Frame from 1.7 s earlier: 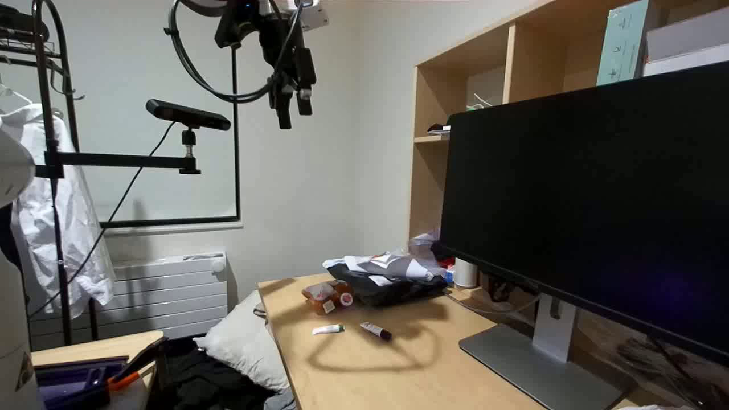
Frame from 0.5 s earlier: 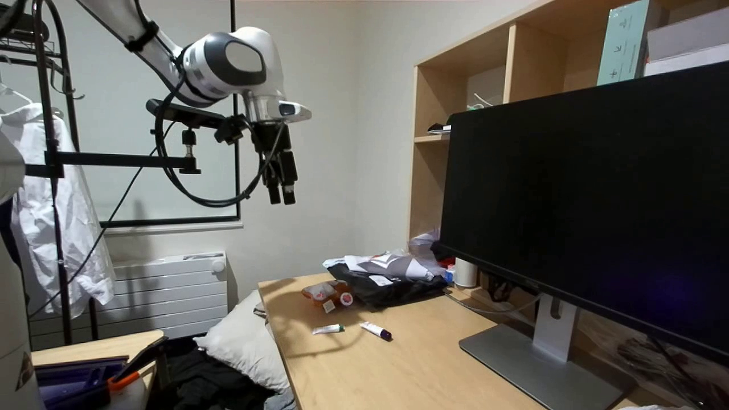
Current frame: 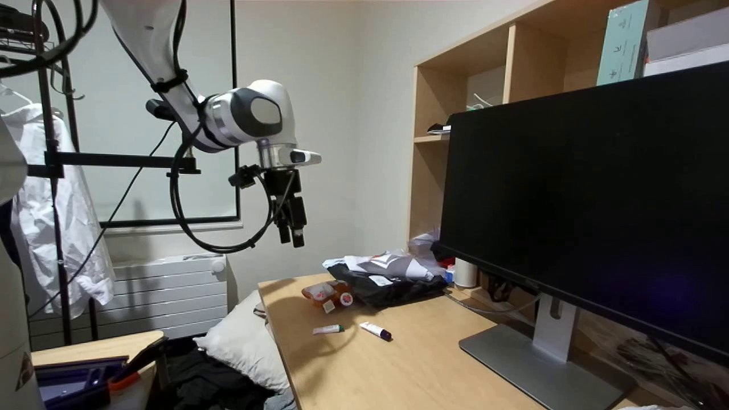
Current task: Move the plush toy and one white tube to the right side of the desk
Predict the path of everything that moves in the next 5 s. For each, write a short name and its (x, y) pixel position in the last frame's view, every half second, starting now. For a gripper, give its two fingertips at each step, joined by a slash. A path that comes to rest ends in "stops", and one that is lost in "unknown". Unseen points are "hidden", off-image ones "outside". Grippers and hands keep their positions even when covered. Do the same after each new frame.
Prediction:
gripper: (299, 246)/(287, 242) (304, 269)/(292, 263) (305, 272)/(294, 266) (305, 272)/(294, 266) (279, 277)/(274, 266) (284, 273)/(284, 260) (300, 276)/(298, 268) (318, 285)/(307, 277) (320, 293)/(305, 285) (330, 287)/(314, 280) (343, 289)/(327, 282)

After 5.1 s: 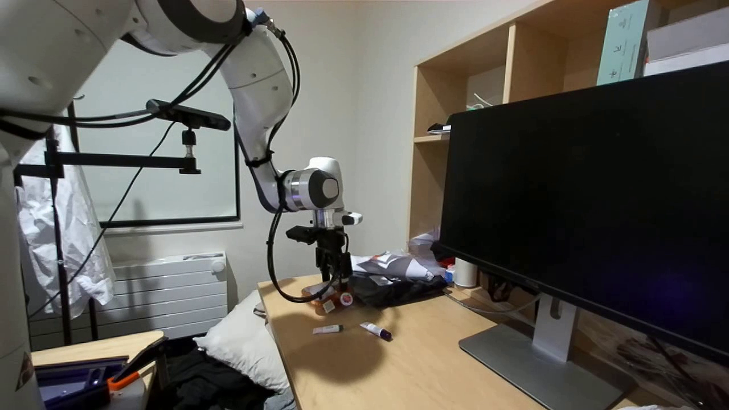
brown and white plush toy: (328, 296) (331, 294) (334, 291) (341, 283) (351, 274) (350, 279) (335, 288) (371, 285) (406, 287) (425, 289) (432, 302)
gripper: (343, 291)/(328, 284) (340, 303)/(325, 296) (338, 299)/(331, 296) (343, 285)/(341, 284) (354, 282)/(354, 280) (349, 287)/(349, 285) (333, 295)/(333, 294) (367, 294)/(367, 293) (414, 297)/(414, 296) (424, 299)/(424, 297) (426, 309)/(424, 308)

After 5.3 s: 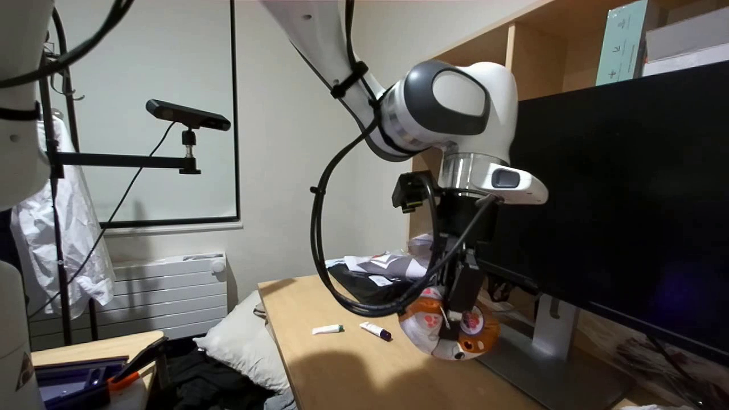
brown and white plush toy: (448, 327) (448, 375) (467, 398) (478, 405) (485, 409) stops
gripper: (448, 338)/(446, 336) (447, 391)/(445, 385) outside outside/(473, 396) (502, 402)/(472, 359) (552, 340)/(519, 307) (480, 249)/(470, 237) (384, 255)/(377, 250) (372, 260)/(365, 254) (318, 300)/(328, 285) (294, 324)/(313, 303)

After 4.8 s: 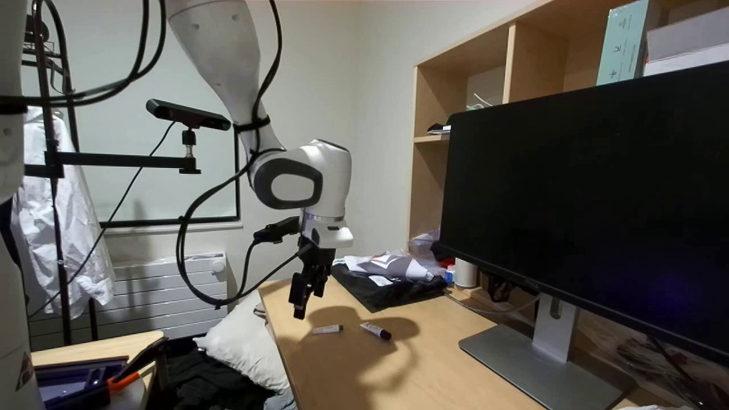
white tube with green cap: (328, 329) (328, 329) (328, 329) (328, 329) (328, 329) (328, 329) (328, 329) (330, 327) (350, 322) (387, 321) (405, 346)
gripper: (300, 316)/(318, 297) (292, 335)/(309, 313) (311, 329)/(321, 308) (332, 323)/(342, 302) (332, 334)/(342, 313) (334, 337)/(344, 316) (338, 337)/(344, 324) (344, 331)/(346, 329) (365, 326)/(367, 323) (403, 328)/(405, 325) (443, 347)/(447, 343)

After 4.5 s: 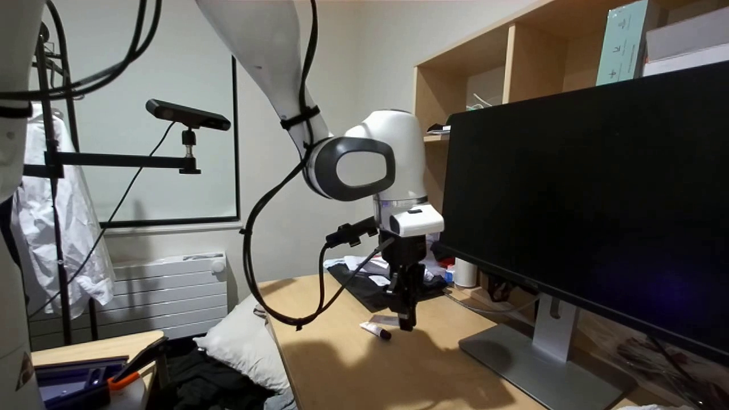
white tube with green cap: (390, 321) (406, 347) (422, 373) hidden hidden hidden hidden hidden hidden hidden hidden
gripper: (406, 329)/(409, 326) (444, 349)/(448, 345) (450, 390)/(455, 385) outside outside outside outside outside outside (371, 399)/(424, 363) (314, 299)/(347, 282)

